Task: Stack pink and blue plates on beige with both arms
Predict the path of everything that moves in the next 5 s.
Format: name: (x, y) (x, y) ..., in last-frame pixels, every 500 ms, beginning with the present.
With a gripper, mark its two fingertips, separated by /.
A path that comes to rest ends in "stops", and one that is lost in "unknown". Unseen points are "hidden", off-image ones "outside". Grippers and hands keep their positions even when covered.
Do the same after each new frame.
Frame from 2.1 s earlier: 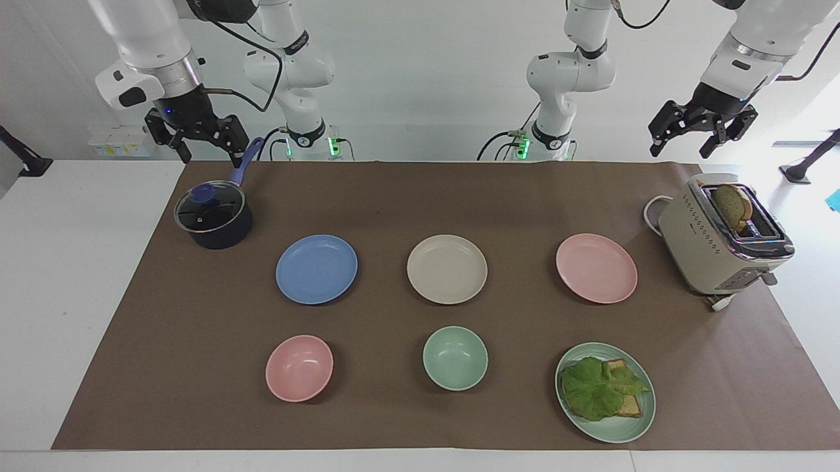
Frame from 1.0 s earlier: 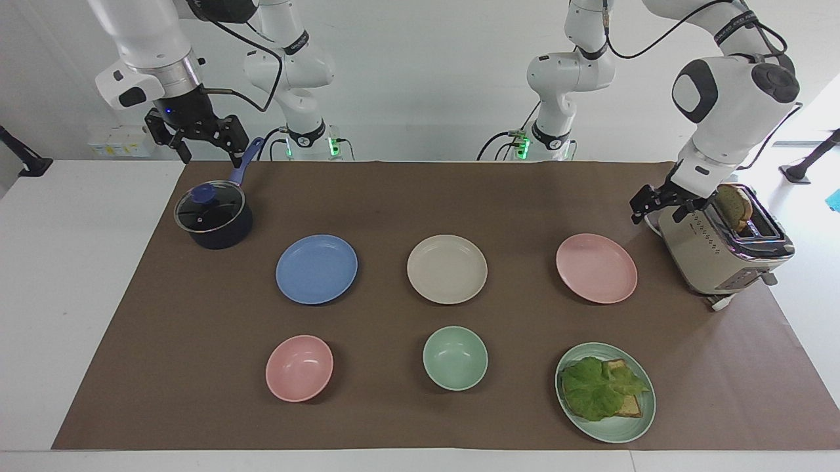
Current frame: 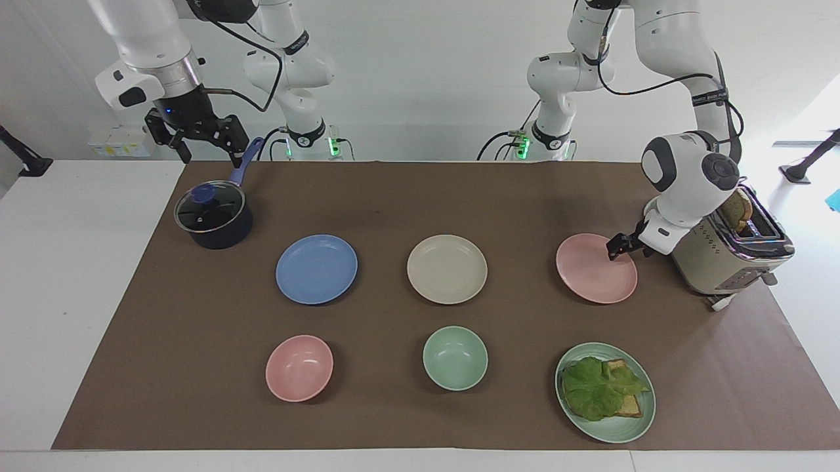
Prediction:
pink plate: (596, 267) (596, 267) (596, 267) (590, 259) (556, 253) (478, 254) (454, 258) (450, 262) stops
robot's left gripper: (613, 257)/(645, 254) (612, 257)/(642, 252) (620, 257)/(628, 255) (627, 246)/(628, 245) (590, 242)/(591, 241) (507, 239)/(508, 239) (485, 244)/(486, 243) (483, 245)/(484, 245) (484, 252)/(485, 251) (478, 255)/(492, 250) (528, 248)/(558, 240)

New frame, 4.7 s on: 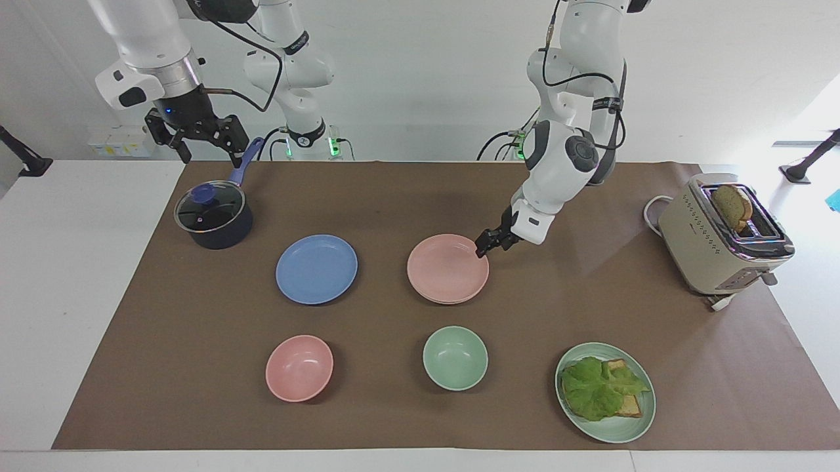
blue plate: (316, 269) (316, 269) (316, 269) (316, 269) (316, 269) (316, 269) (313, 267) (319, 252) (365, 241) (429, 250) (451, 258)
robot's left gripper: (481, 256)/(503, 249) (576, 238)/(609, 231) (640, 208)/(681, 204) (657, 190)/(700, 186) (654, 180)/(699, 176) stops
robot's right gripper: (189, 160)/(237, 164) (188, 163)/(235, 167) (200, 219)/(245, 218) (238, 271)/(276, 268) (251, 274)/(286, 272) (263, 274)/(290, 273) (275, 275)/(277, 275) (263, 245)/(265, 245) (316, 241)/(317, 241) (396, 248)/(398, 248) (412, 258)/(413, 257)

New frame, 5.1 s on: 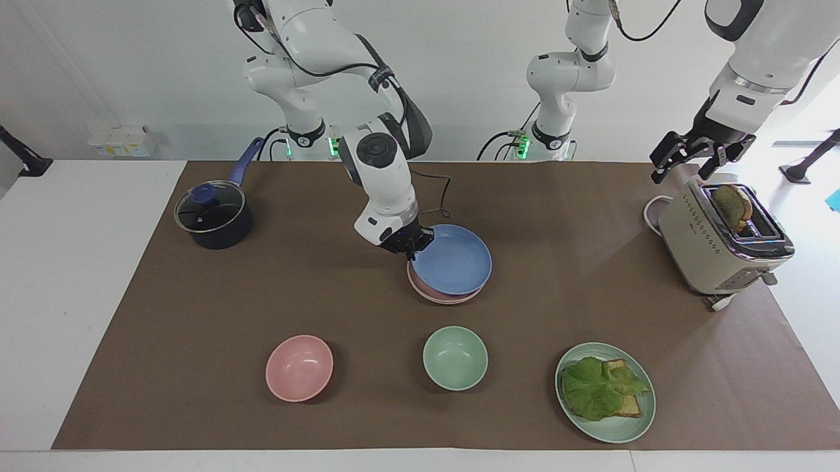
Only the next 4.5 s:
robot's right gripper: (410, 258)/(412, 258) (397, 261)/(412, 260) (333, 262)/(374, 261) (284, 223)/(329, 227) (225, 170)/(271, 179) (161, 149)/(208, 156) (176, 158)/(223, 163) (176, 157)/(222, 161) (180, 152)/(228, 156) (181, 152)/(228, 155)

